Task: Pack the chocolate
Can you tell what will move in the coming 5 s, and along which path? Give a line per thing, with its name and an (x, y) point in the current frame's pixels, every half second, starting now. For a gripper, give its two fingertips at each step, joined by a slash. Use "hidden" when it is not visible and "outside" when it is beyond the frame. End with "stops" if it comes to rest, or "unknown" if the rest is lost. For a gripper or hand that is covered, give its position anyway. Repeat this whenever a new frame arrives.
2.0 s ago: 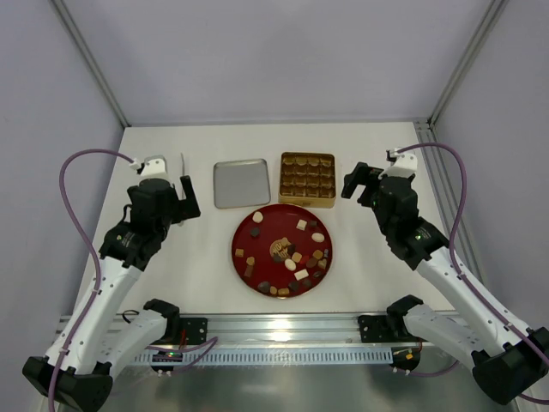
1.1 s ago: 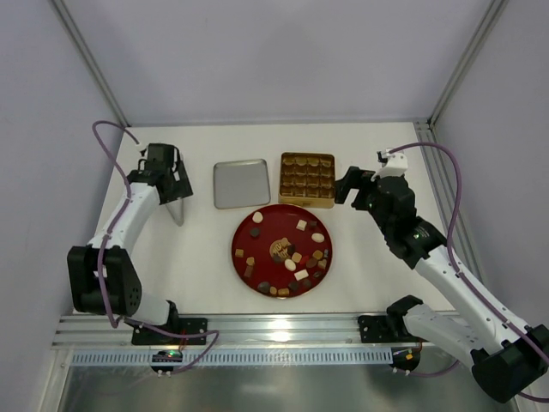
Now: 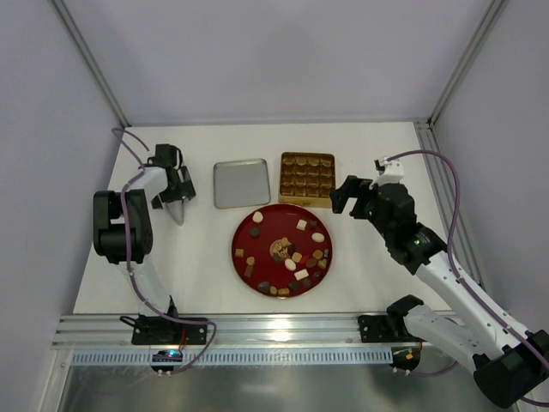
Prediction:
metal tongs: (172, 191) (174, 189) (176, 187) (177, 186) (179, 180) (181, 172) (186, 174) (197, 188) (219, 213) (233, 232) (236, 241)
robot's left gripper: (164, 207)/(188, 199) (168, 206)/(187, 200) (171, 204)/(190, 197) (171, 200)/(190, 193) (175, 200)/(186, 196) (179, 193)/(190, 190) (180, 191)/(192, 189) (189, 196)/(202, 194) (213, 216)/(226, 217) (226, 242)/(238, 244) (230, 244)/(241, 247)

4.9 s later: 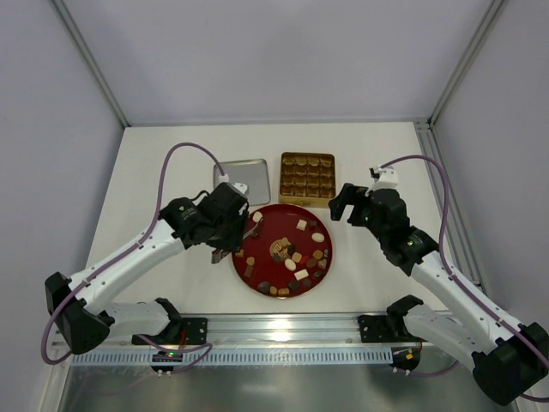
metal tongs: (236, 240) (238, 242) (241, 243) (241, 244) (242, 241) (246, 228) (269, 193) (278, 171) (280, 168) stops
round dark chocolate: (255, 232) (255, 232) (255, 232) (255, 232) (255, 229) (259, 218) hidden hidden hidden hidden hidden
robot's left gripper: (229, 244)/(241, 246) (230, 245)/(241, 248) (234, 246)/(244, 249) (235, 248)/(244, 250) (236, 249)/(243, 251) (242, 234)/(249, 236) (262, 200)/(270, 202) (273, 175)/(280, 176) (277, 172)/(284, 174) stops

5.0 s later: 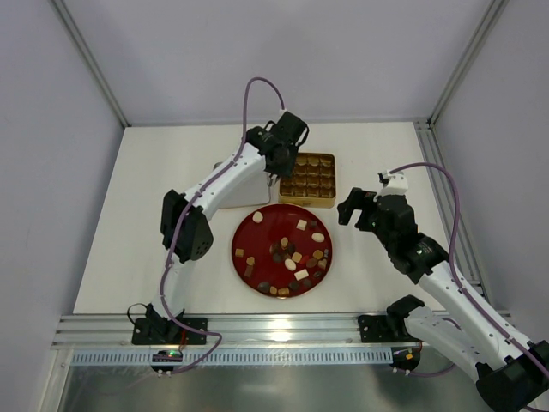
metal tongs: (281, 167) (278, 168) (274, 177) (267, 218) (266, 245) (269, 258) (271, 261) (272, 261) (273, 263) (274, 260) (276, 249)
robot's left gripper: (276, 172)/(285, 174) (276, 168)/(285, 170) (268, 180)/(277, 182) (259, 217)/(268, 221) (263, 251)/(272, 256) (266, 259)/(275, 264) (266, 260)/(275, 266) (265, 262)/(274, 267) (267, 263)/(276, 268) (268, 262)/(276, 267) (270, 260)/(276, 264)

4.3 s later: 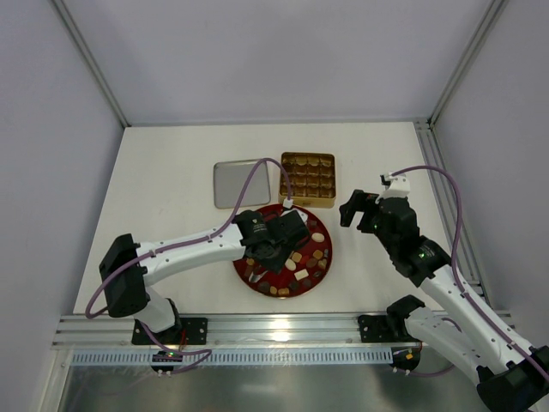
metal tongs: (274, 264) (275, 252) (277, 241) (278, 224) (282, 194) (288, 168) (291, 167) (293, 169) (292, 166) (282, 168) (267, 201)
robot's left gripper: (268, 262)/(276, 267) (269, 262)/(275, 266) (274, 255)/(279, 258) (274, 226)/(280, 229) (278, 170)/(284, 172) (285, 170)/(291, 172) (288, 171)/(293, 172) (288, 171)/(295, 174) (287, 170)/(296, 173) (277, 162)/(287, 165) (261, 209)/(271, 213)
robot's right gripper: (342, 207)/(371, 210) (342, 207)/(371, 211) (342, 208)/(371, 211) (343, 208)/(372, 211) (344, 208)/(374, 211) (348, 208)/(378, 212) stops

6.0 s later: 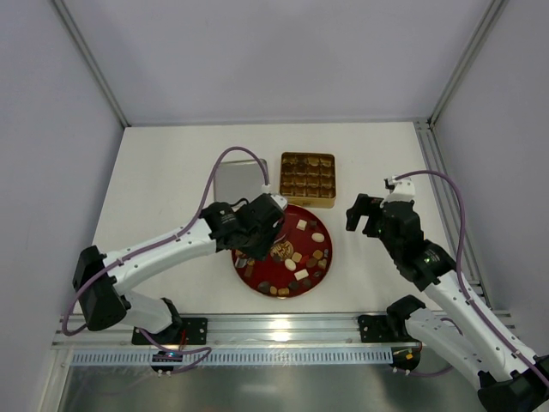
metal tongs: (261, 248) (263, 251) (264, 254) (267, 246) (281, 211) (293, 180) (302, 169) (303, 174) (302, 173) (301, 171) (298, 170)
caramel-coloured chocolate: (283, 241) (283, 241) (283, 241) (283, 241) hidden hidden hidden hidden hidden hidden (314, 161)
robot's left gripper: (254, 248)/(265, 254) (257, 252)/(268, 258) (258, 253)/(267, 258) (260, 255)/(265, 258) (269, 231)/(274, 234) (288, 181)/(294, 183) (302, 169)/(307, 172) (302, 175)/(307, 178) (299, 174)/(305, 177) (297, 172)/(305, 176) (295, 167)/(303, 171)

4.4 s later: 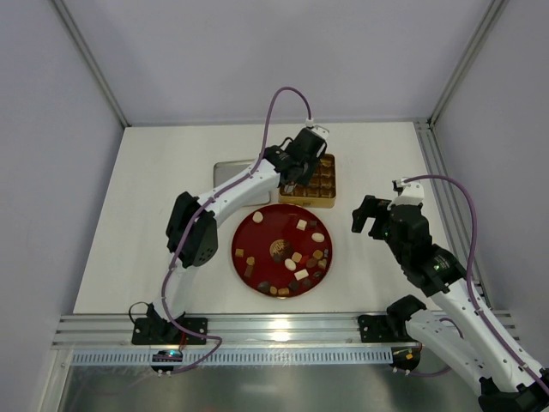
metal tongs: (301, 172) (300, 166) (273, 207) (256, 244) (252, 264) (254, 268) (253, 270) (254, 266) (256, 255) (287, 208) (305, 174)
small dark chocolate: (277, 257) (277, 257) (277, 257) (277, 257) (277, 257) (277, 257) (276, 256) (275, 251) (278, 240) hidden hidden
robot's left gripper: (297, 173)/(305, 176) (295, 168)/(304, 172) (267, 203)/(276, 207) (245, 248)/(254, 254) (244, 261)/(254, 269) (244, 267)/(254, 275) (246, 270)/(253, 276) (247, 267)/(253, 272) (251, 256)/(257, 260) (279, 215)/(285, 219) (301, 175)/(307, 178)

